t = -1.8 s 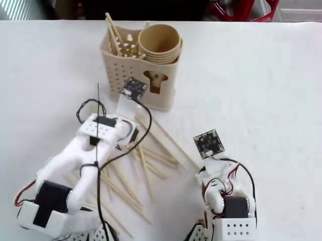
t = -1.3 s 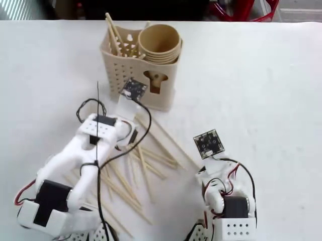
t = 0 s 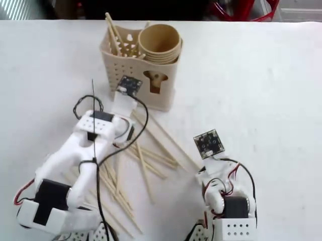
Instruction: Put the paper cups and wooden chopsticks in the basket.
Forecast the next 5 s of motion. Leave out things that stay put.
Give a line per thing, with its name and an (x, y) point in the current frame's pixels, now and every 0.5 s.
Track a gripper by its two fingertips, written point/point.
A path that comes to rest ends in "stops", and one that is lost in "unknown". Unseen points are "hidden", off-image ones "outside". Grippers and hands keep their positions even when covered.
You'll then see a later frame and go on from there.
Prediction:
wooden chopstick: (122, 158) (117, 150) hidden hidden hidden hidden hidden (132, 31) (122, 51) stops
left gripper: (119, 145)/(126, 147) (118, 142)/(123, 144) (113, 97)/(119, 99) (109, 53)/(116, 55) (105, 9)/(113, 10) (130, 11)/(136, 12) (132, 23)/(140, 25) (119, 27)/(132, 30) (78, 37)/(95, 38) (18, 76)/(34, 75) (19, 141)/(33, 138)
right gripper: (201, 171)/(207, 168) (201, 171)/(207, 168) (201, 171)/(207, 168) (201, 171)/(207, 168) (201, 171)/(207, 168) (201, 171)/(207, 168) (201, 171)/(207, 168) (201, 171)/(207, 168) (201, 171)/(207, 168) (200, 169)/(208, 162) (197, 158)/(211, 136)

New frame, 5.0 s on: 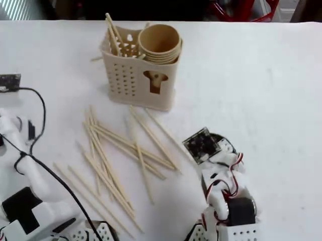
wooden chopstick: (173, 140) (173, 140) (173, 140) (176, 136) (180, 124) (153, 66) (123, 19) (119, 27) (122, 48) (124, 60) (124, 60)
left gripper: (19, 141)/(33, 138) (32, 144)/(47, 138) (34, 145)/(49, 139) (34, 145)/(49, 139) (34, 145)/(49, 139) (34, 145)/(49, 139) (34, 145)/(49, 139) (35, 145)/(50, 139) (35, 145)/(50, 139) (48, 142)/(63, 138) (87, 134)/(102, 135)
right gripper: (197, 158)/(211, 136) (172, 144)/(187, 132) (166, 147)/(181, 138) (175, 140)/(180, 136) (180, 132)/(185, 129) (153, 73)/(159, 69) (119, 18)/(126, 15) (117, 26)/(128, 21) (123, 49)/(137, 42) (142, 96)/(157, 87) (170, 142)/(183, 134)

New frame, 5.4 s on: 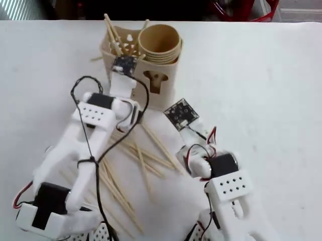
wooden chopstick: (143, 166) (143, 166) (125, 176) (116, 169) (113, 168) stops
wooden chopstick: (137, 147) (137, 147) (126, 150) (119, 129) (111, 96) (112, 109) stops
wooden chopstick: (157, 141) (157, 141) (157, 141) (157, 141) (157, 141) (157, 141) (157, 141) (157, 141) (157, 140) (155, 140) (152, 129)
wooden chopstick: (110, 172) (110, 172) (101, 172) (94, 169) stops
left gripper: (121, 130)/(136, 133) (123, 138)/(138, 141) (126, 138)/(131, 139) (116, 108)/(122, 109) (95, 38)/(104, 36) (68, 38)/(81, 28) (4, 143)/(19, 138) outside outside outside outside
right gripper: (180, 153)/(190, 147) (181, 151)/(188, 146) (181, 150)/(188, 146) (181, 150)/(188, 146) (181, 150)/(188, 146) (179, 151)/(186, 147) (167, 160)/(177, 152) (151, 146)/(163, 137) (138, 135)/(151, 126) (143, 137)/(152, 131) (145, 129)/(151, 125)

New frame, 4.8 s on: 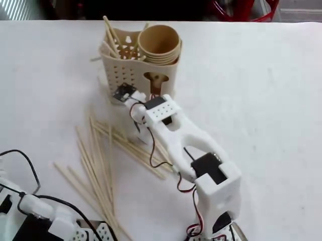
wooden chopstick: (154, 140) (149, 113) (144, 87) (139, 60) (114, 15) hidden (138, 53) stops
right gripper: (146, 138)/(152, 134) (143, 115)/(150, 112) (141, 93)/(148, 90) (138, 70)/(146, 68) (109, 17)/(119, 14) (111, 15)/(126, 12) (119, 56)/(135, 49) (131, 119)/(144, 109) (141, 152)/(152, 143) (144, 155)/(154, 145) (148, 152)/(159, 143)

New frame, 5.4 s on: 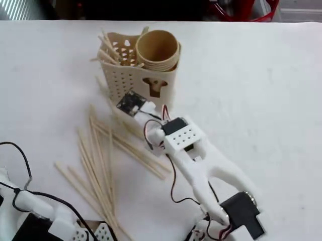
wooden chopstick: (112, 169) (112, 169) (112, 169) (112, 169) (112, 169) (112, 169) (112, 169) (110, 173) (103, 170) (93, 162) (86, 155)
left gripper: outside outside outside outside (51, 153)/(68, 151) (88, 159)/(103, 160) (92, 156)/(107, 157) (95, 153)/(109, 153) (80, 144)/(92, 143) (53, 129)/(65, 127) (30, 118)/(42, 116)
right gripper: (151, 151)/(162, 142) (149, 144)/(158, 137) (152, 145)/(162, 138) (160, 150)/(169, 143) (183, 167)/(190, 162) stops

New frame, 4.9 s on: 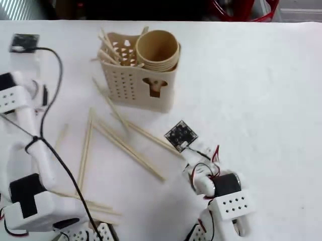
wooden chopstick: hidden hidden (19, 127) (18, 126) (20, 126) (19, 126) (17, 127) (17, 127) (27, 131) (27, 130) (18, 102)
left gripper: (31, 116)/(43, 114) (23, 125)/(35, 123) (17, 129)/(29, 128) (15, 128)/(27, 127) (16, 131)/(28, 130) (13, 128)/(26, 127) (12, 127)/(27, 126) (14, 132)/(32, 131) (20, 134)/(32, 133) (23, 127)/(31, 126) (19, 91)/(26, 91)

